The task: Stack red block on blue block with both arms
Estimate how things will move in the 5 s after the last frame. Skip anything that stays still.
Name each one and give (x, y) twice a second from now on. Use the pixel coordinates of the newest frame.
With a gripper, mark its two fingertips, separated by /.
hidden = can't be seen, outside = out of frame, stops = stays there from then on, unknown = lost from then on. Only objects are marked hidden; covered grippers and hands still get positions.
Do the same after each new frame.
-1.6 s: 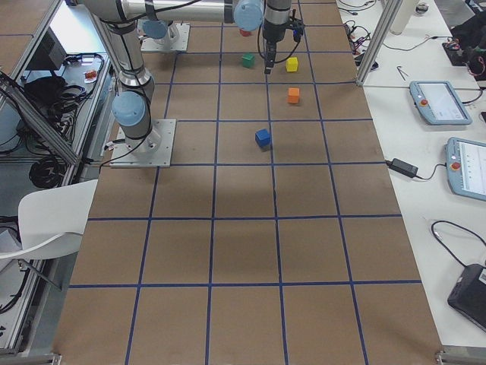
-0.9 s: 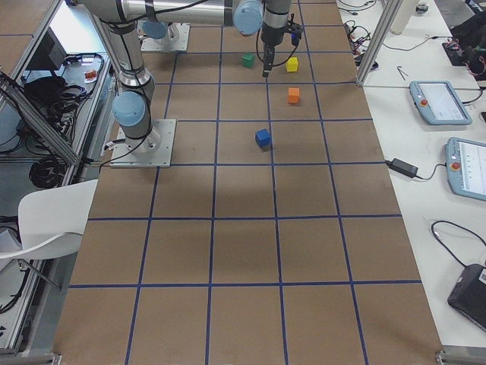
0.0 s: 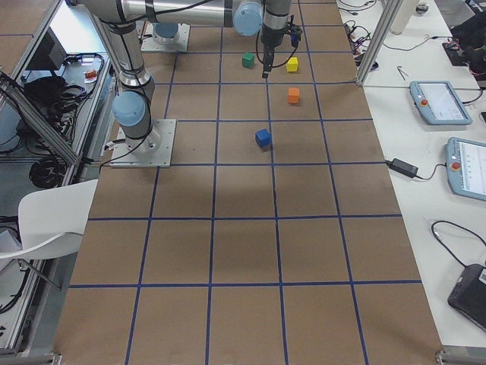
robot's left gripper: (249, 5)/(252, 14) (245, 18)/(248, 27) (244, 22)/(246, 30) (250, 21)/(251, 26) (263, 22)/(263, 29) (269, 48)/(267, 54) (270, 66)/(269, 73) (269, 69)/(268, 78) (272, 29)/(270, 39) outside/(259, 1) outside
robot's right gripper: (265, 63)/(264, 77) (265, 63)/(265, 77) (265, 63)/(265, 77) (266, 63)/(265, 77) (266, 63)/(265, 77) (266, 64)/(265, 78) (265, 63)/(265, 78) (265, 64)/(264, 78) (266, 61)/(266, 77) (277, 59)/(277, 75) (283, 57)/(281, 72)

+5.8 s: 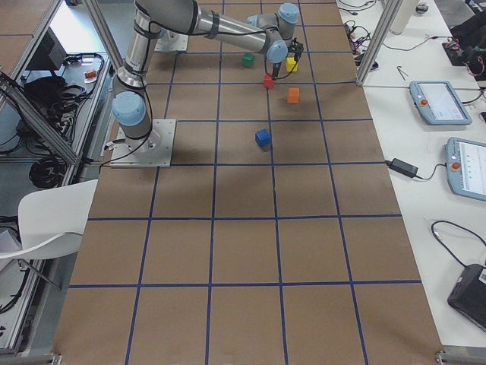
red block: (269, 81) (269, 81) (269, 81) (269, 80) (276, 77) (275, 90) (269, 111) (267, 121) (266, 128) (264, 130) (263, 130)
robot's right gripper: (276, 66)/(273, 79) (273, 68)/(270, 80) (273, 71)/(270, 81) (273, 72)/(271, 79) (281, 68)/(280, 75) (282, 79)/(283, 89) (271, 104)/(274, 114) (267, 117)/(272, 126) (267, 121)/(272, 130) (265, 122)/(270, 131) (263, 122)/(268, 132)

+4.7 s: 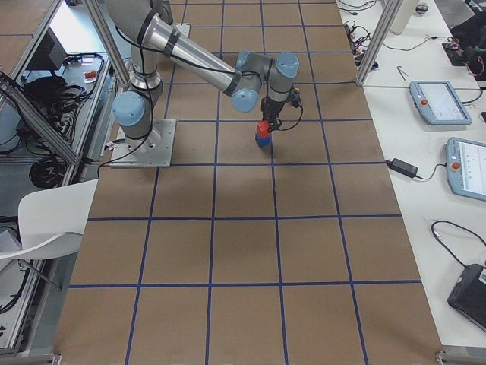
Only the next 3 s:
robot's right gripper: (264, 122)/(269, 131) (264, 120)/(270, 133) (269, 112)/(277, 128) (265, 86)/(269, 103) (260, 69)/(262, 85) (258, 55)/(258, 70) (256, 49)/(256, 64)

